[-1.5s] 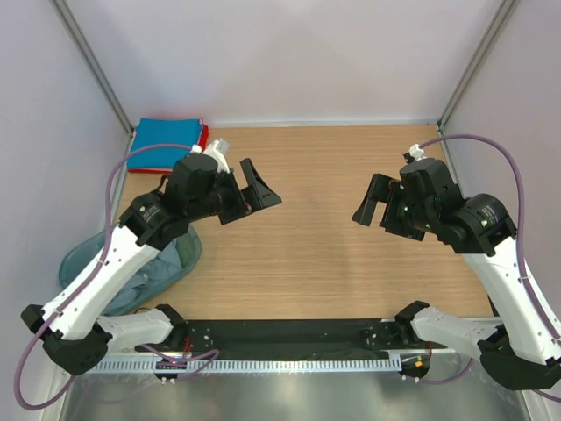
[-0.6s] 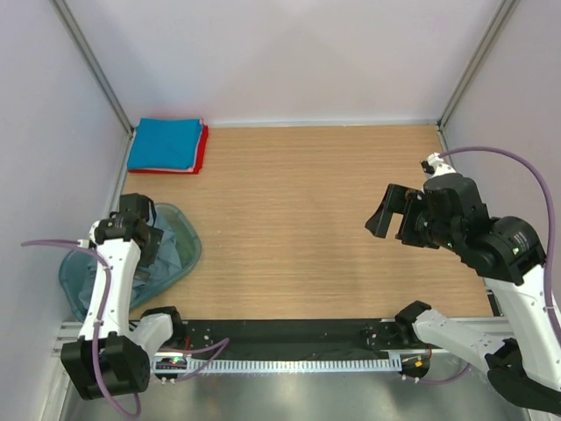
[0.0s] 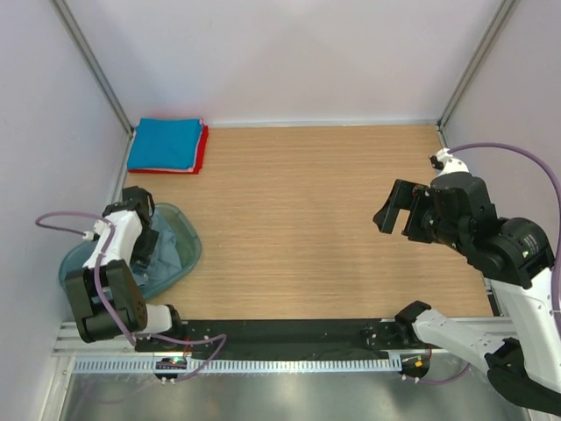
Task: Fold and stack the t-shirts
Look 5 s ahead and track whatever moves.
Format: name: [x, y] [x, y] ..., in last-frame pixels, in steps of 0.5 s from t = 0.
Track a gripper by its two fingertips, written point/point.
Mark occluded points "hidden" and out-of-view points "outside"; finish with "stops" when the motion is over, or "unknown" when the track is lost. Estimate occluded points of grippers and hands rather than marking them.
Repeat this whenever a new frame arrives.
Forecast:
grey-blue t-shirt: [134, 265] [207, 245] [280, 225] [353, 206] [354, 205] [355, 205] [355, 205] [355, 205] [339, 205] [320, 225] [314, 213]
robot's left gripper: [144, 266]/[149, 252] [116, 158]/[116, 158] [311, 31]/[311, 31] [355, 155]/[355, 155] [335, 230]/[339, 229] [282, 225]/[296, 218] [289, 240]/[302, 235] [301, 232]/[304, 231] [290, 201]/[290, 201] [258, 181]/[258, 181] [234, 180]/[234, 180]
robot's right gripper: [376, 217]/[411, 223] [414, 205]/[449, 215] [412, 196]/[443, 206] [398, 204]/[430, 217] [393, 208]/[425, 223] [364, 221]/[392, 232] [328, 245]/[350, 254] [313, 251]/[336, 256] [355, 209]/[355, 209] [417, 193]/[417, 193] [427, 201]/[427, 201]

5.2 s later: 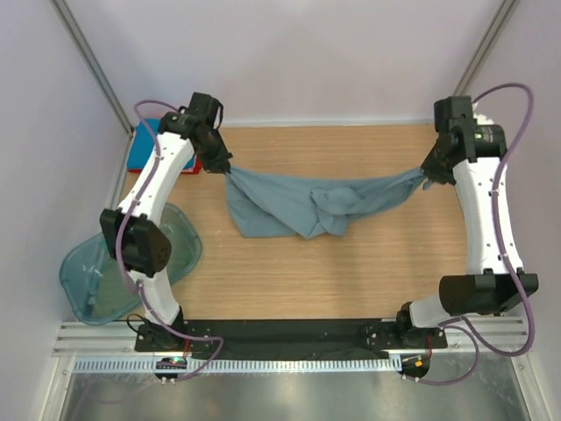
grey-blue t-shirt: [311, 201] [328, 215] [330, 222] [324, 219] [328, 218] [331, 218] stops
robot's left gripper: [228, 171]/[228, 171] [209, 155]/[209, 155] [224, 160]/[224, 160] [237, 172]/[247, 165] [257, 214]/[271, 212] [247, 241]/[262, 240] [240, 244]/[256, 241] [240, 244]/[255, 240] [227, 253]/[241, 250] [227, 253]/[240, 250] [232, 248]/[232, 248]
robot's right gripper: [433, 179]/[433, 179] [481, 160]/[481, 160] [454, 182]/[454, 182] [425, 168]/[431, 173] [384, 193]/[394, 200] [358, 228]/[368, 232] [357, 249]/[368, 253] [361, 247]/[364, 248] [380, 242]/[380, 242] [387, 243]/[387, 243] [402, 250]/[402, 250]

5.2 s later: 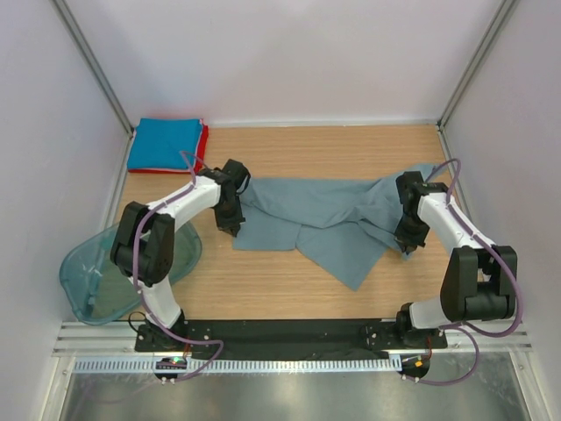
grey-blue t-shirt: [335, 218] [335, 218] [335, 219] [331, 220] [338, 226] [390, 246] [406, 254] stops
robot's left gripper: [235, 235]/[235, 235] [227, 243]/[236, 241] [233, 246]/[233, 246] [235, 227]/[235, 227] [181, 130]/[181, 130] [219, 185]/[223, 182] [313, 217]/[320, 216] [346, 235]/[352, 235] [348, 233]/[355, 232] [350, 231]/[356, 230] [357, 225]/[357, 225]
robot's right gripper: [407, 253]/[407, 253] [404, 253]/[404, 253] [404, 253]/[404, 253] [409, 241]/[409, 241] [457, 153]/[457, 153] [454, 186]/[454, 186] [434, 211]/[434, 211] stops

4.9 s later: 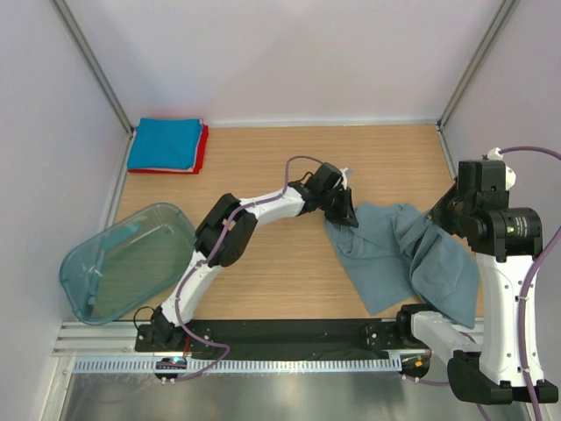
grey-blue t-shirt: [407, 257] [405, 255] [334, 194] [332, 202] [322, 207] [311, 140] [313, 147] [319, 187] [320, 181] [322, 154] [330, 230]
robot's left gripper: [356, 225]/[358, 225] [338, 203]/[338, 203] [233, 76]/[233, 76] [200, 120]/[200, 120] [193, 105]/[193, 105] [215, 56]/[215, 56] [203, 105]/[203, 105] [227, 228]/[227, 228] [220, 204]/[220, 204] [190, 106]/[190, 106] [124, 104]/[124, 104]
robot's right gripper: [434, 214]/[434, 214] [431, 206]/[431, 206] [437, 111]/[437, 111] [459, 170]/[459, 170] [445, 162]/[445, 162] [433, 57]/[433, 57] [450, 131]/[450, 131] [425, 231]/[425, 231] [425, 218]/[425, 218] [453, 143]/[453, 143] [479, 192]/[479, 192]

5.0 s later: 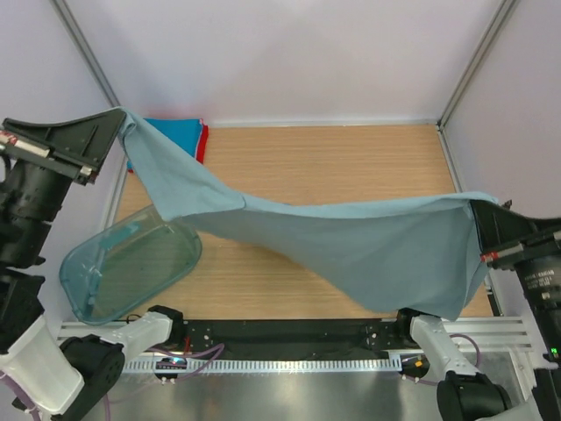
grey-blue t-shirt: [331, 232] [303, 195] [308, 179] [313, 162] [312, 205] [311, 229] [311, 219] [308, 204] [315, 207] stops
robot's left gripper: [125, 104]/[125, 104] [185, 26]/[185, 26] outside [205, 148]/[205, 148] [207, 217]/[207, 217] [214, 226]/[214, 226] [213, 183]/[213, 183] [210, 156]/[210, 156] [217, 205]/[217, 205] [211, 193]/[211, 193] [202, 197]/[202, 197]
robot's right gripper: [479, 192]/[479, 192] [446, 82]/[446, 82] [480, 30]/[480, 30] [432, 161]/[432, 161] [418, 244]/[418, 244] [420, 266]/[420, 266] [430, 219]/[430, 219] [423, 197]/[423, 197] [404, 224]/[421, 235] [397, 261]/[400, 267] [396, 266]/[401, 279]

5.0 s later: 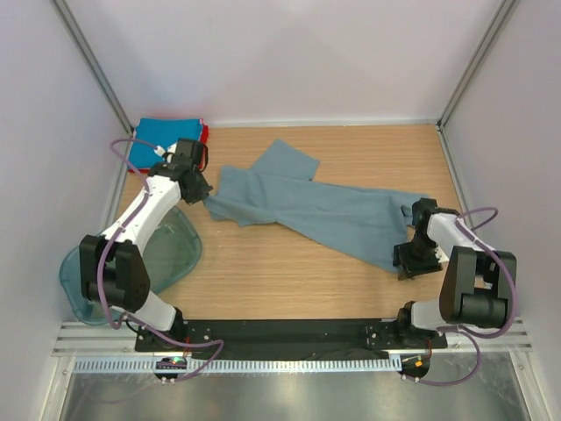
robot's right gripper: [396, 266]/[401, 279] [416, 232]/[421, 240] [410, 261]/[412, 264] [404, 277]/[406, 280] [401, 256]/[404, 262] [398, 246]/[402, 253] [389, 239]/[393, 245] [388, 213]/[393, 221] [403, 237]/[407, 243] [395, 240]/[399, 245] [395, 213]/[395, 213]

